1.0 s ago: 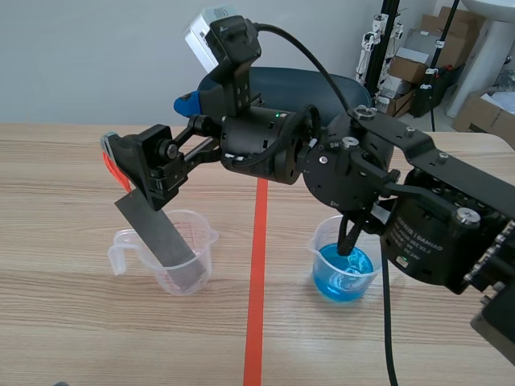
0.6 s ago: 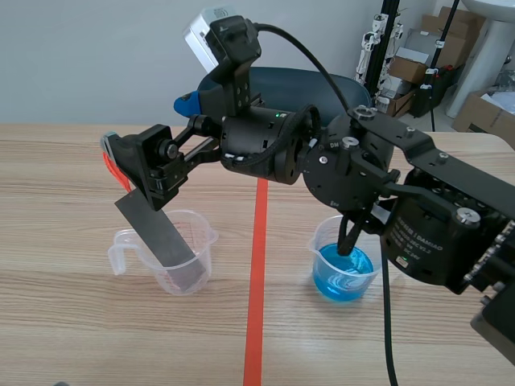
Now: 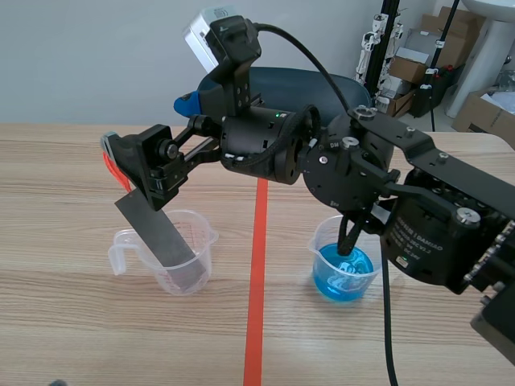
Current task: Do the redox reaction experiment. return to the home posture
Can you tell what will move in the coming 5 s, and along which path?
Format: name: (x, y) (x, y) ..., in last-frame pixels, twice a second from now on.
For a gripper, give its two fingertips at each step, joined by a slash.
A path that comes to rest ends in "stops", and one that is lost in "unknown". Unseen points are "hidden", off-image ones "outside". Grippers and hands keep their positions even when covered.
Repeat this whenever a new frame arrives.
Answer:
robot's left gripper: outside outside/(42, 384) outside/(51, 313) outside/(98, 223) (22, 189)/(106, 243) (37, 170)/(110, 227) (46, 142)/(115, 201) (38, 153)/(105, 202) (46, 157)/(114, 204) stops
robot's right gripper: (117, 139)/(183, 108) (163, 142)/(220, 108) (261, 102)/(313, 67) (375, 113)/(425, 71) (445, 106)/outside (453, 140)/outside (409, 131)/(499, 61) (359, 184)/(431, 98) (358, 188)/(434, 108) (371, 178)/(454, 103) (399, 189)/(482, 127)

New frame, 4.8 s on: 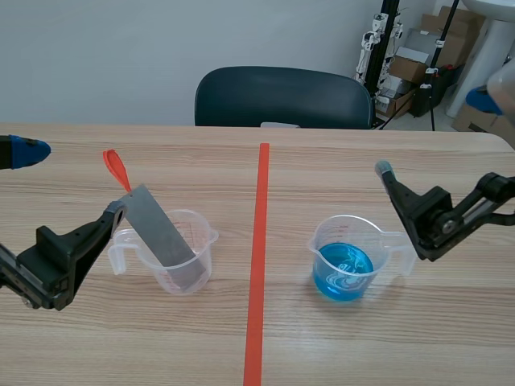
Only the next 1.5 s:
robot's right gripper: (393, 167)/(482, 103) (402, 187)/(485, 125) (410, 169)/(500, 117) (410, 169)/(500, 117)

